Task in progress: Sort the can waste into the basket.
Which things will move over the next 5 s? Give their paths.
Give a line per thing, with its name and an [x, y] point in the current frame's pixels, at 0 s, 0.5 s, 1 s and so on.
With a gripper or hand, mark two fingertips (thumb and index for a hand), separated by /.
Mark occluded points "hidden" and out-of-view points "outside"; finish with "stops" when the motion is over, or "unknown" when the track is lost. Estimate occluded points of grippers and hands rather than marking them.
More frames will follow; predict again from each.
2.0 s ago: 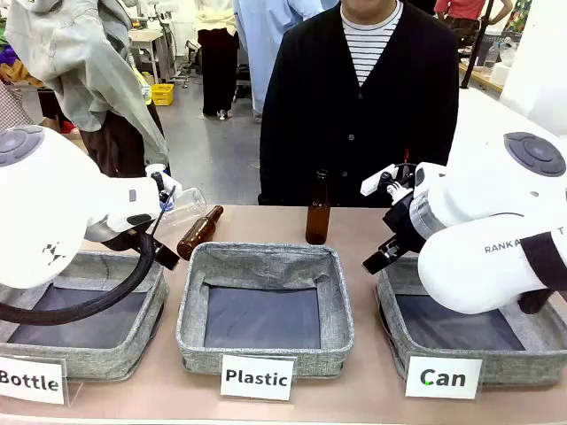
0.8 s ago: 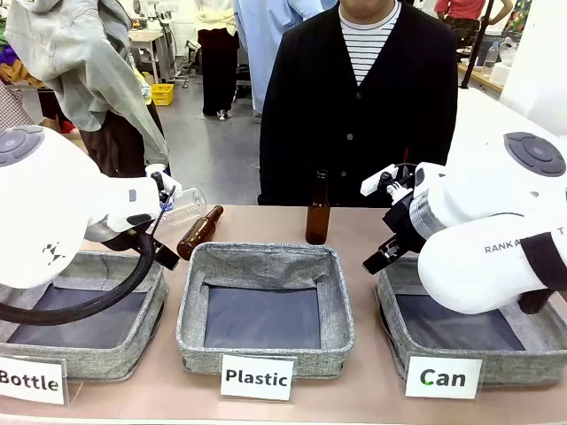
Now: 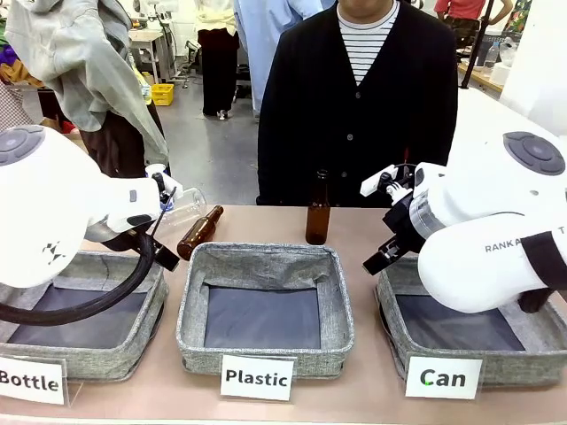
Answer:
large clear plastic bottle: [162, 214] [162, 214] [162, 214] [162, 214] [162, 214] [162, 214] [162, 214] [160, 213] [165, 188] [215, 198] [226, 240]
hand on the left: outside outside outside [291, 157]/[290, 164] [260, 161]/[250, 166] [190, 184]/[158, 183] [161, 225]/[120, 216] [160, 227]/[120, 218] [176, 191]/[129, 178] [230, 170]/[192, 186] [242, 219]/[202, 234]
robot's left gripper: [174, 267]/[143, 246] [175, 218]/[142, 206] [4, 159]/outside outside outside outside stops
robot's right gripper: [395, 245]/[365, 266] [441, 205]/[403, 212] [553, 196]/[549, 158] outside outside outside outside/[556, 210] outside outside/[557, 202] outside/[527, 193] [543, 203]/[504, 208]

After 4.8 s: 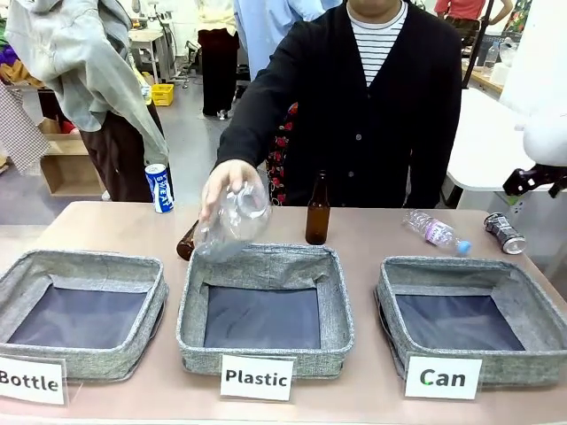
large clear plastic bottle: [231, 221] [217, 269] [218, 309] stops
dented black can: [505, 233] [505, 233] [505, 233] [505, 233] [504, 234] [502, 234] [507, 228] [530, 216] [532, 246] [514, 272] [498, 290]
hand on the left: [237, 189]/[206, 217] [250, 266]/[198, 259] [242, 263]/[180, 253] [259, 175]/[231, 177] [279, 172]/[274, 181] outside outside outside [295, 197]/[289, 204] [307, 171]/[304, 180] [316, 166]/[316, 178]
robot's right gripper: [550, 197]/[510, 202] [537, 209]/[500, 214] [528, 222]/[491, 226] [522, 231]/[486, 233] [507, 239]/[497, 240] [509, 240]/[495, 241] [511, 236]/[498, 237] [545, 207]/[533, 212] [539, 257]/[543, 267] [507, 269]/[523, 291] [503, 259]/[524, 293]

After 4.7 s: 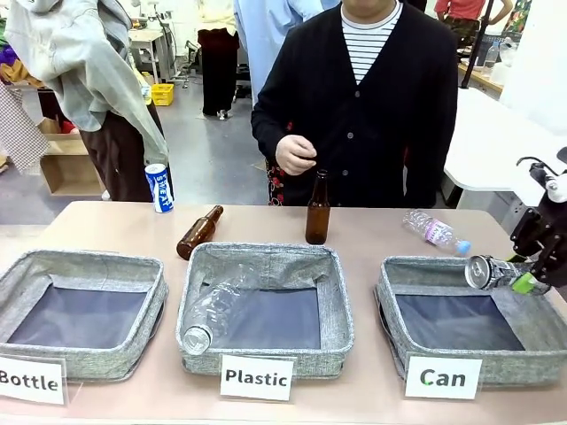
dented black can: [506, 274] [493, 301] [481, 328] [478, 333] stops
brown glass bottle: [318, 211] [318, 211] [318, 211] [318, 211] [303, 176] [231, 152] [150, 204] [105, 283] [93, 308] [84, 313] [84, 313]
hand on the left: [315, 153]/[314, 164] [317, 174]/[318, 187] [319, 196]/[322, 210] [330, 215]/[323, 221] [319, 186]/[308, 187] [248, 168]/[229, 161] [169, 222]/[136, 219] [130, 293]/[87, 283] [116, 298]/[67, 289] [139, 243]/[115, 244] [212, 189]/[204, 194]
robot's right gripper: [504, 266]/[519, 290] [503, 259]/[523, 293] [496, 256]/[499, 275] [500, 239]/[491, 213] [502, 231]/[499, 189] [503, 236]/[497, 197] stops

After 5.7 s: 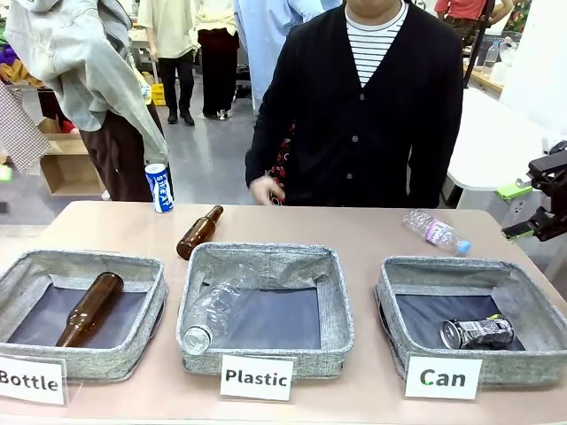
brown glass bottle: [199, 233] [199, 233] [199, 233] [199, 233] [199, 233] [199, 233] [200, 233] [200, 234] [200, 234] [181, 219] [153, 232]
hand on the left: [283, 197]/[273, 204] outside outside outside [289, 171]/[286, 178] [263, 165]/[251, 169] [225, 211]/[198, 214] [216, 234]/[182, 239] [214, 239]/[178, 243] [197, 229]/[156, 230] [171, 245]/[123, 247]
robot's left gripper: outside/[2, 203] [77, 214]/[66, 227] [79, 215]/[68, 228] [103, 186]/[96, 198] [117, 188]/[113, 189] [119, 210]/[119, 193] [122, 211]/[123, 192] [119, 202]/[123, 183] outside outside outside/[28, 167]

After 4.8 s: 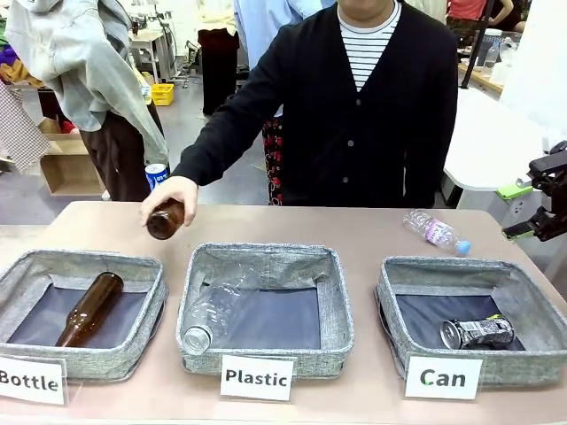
brown glass bottle: [89, 313] [89, 313] [87, 314] [83, 314] [78, 314] [74, 314] stops
brown glass bottle: [170, 211] [128, 265] [113, 302] [114, 312] stops
hand on the left: [187, 223]/[144, 222] [147, 278]/[92, 283] [128, 310]/[72, 315] [162, 288]/[119, 291] [221, 238]/[197, 243] [280, 189]/[274, 195] outside outside outside outside outside
robot's left gripper: outside/[14, 166] outside outside outside outside [71, 216]/[90, 194] [117, 206]/[125, 189] [135, 193]/[136, 175] [135, 193]/[136, 175] [150, 208]/[151, 192] [161, 210]/[163, 194]

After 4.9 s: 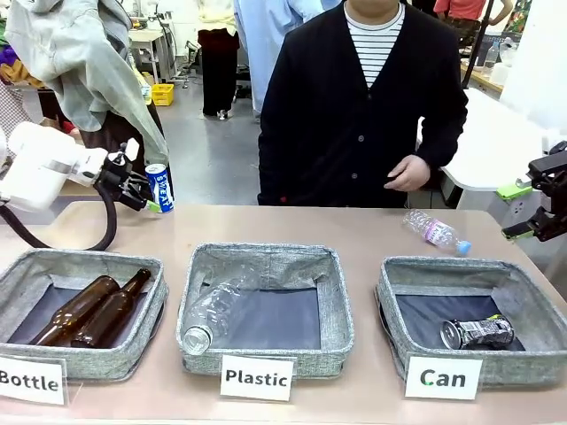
blue and white can: [159, 188] [159, 188] [159, 186] [129, 180] [78, 170] [46, 174] [49, 182] [82, 190] [96, 197] [93, 202] [91, 206]
small plastic bottle with blue cap: [436, 232] [436, 232] [436, 232] [413, 214] [376, 183] [348, 164] [334, 171] [312, 187] [302, 220] [299, 265] [297, 310]
hand on the left: outside outside outside outside outside [346, 147]/[350, 179] [333, 157]/[339, 182] [328, 179]/[311, 194] [321, 198]/[292, 210] [311, 213]/[281, 227] [301, 228]/[271, 244]
hand on the right: [389, 175]/[385, 187] [407, 233]/[444, 242] [414, 233]/[446, 241] [396, 212]/[424, 223] [361, 176]/[385, 193] [339, 151]/[357, 174] [340, 153]/[353, 154] [368, 173]/[370, 178] outside outside outside
robot's left gripper: [159, 210]/[161, 194] [170, 201]/[171, 191] [173, 196]/[173, 188] [167, 182]/[168, 176] [112, 158]/[119, 150] [58, 204]/[71, 195] [60, 196]/[73, 186] [128, 222]/[144, 212] [18, 209]/[35, 198] [22, 209]/[34, 198] [96, 229]/[107, 218]

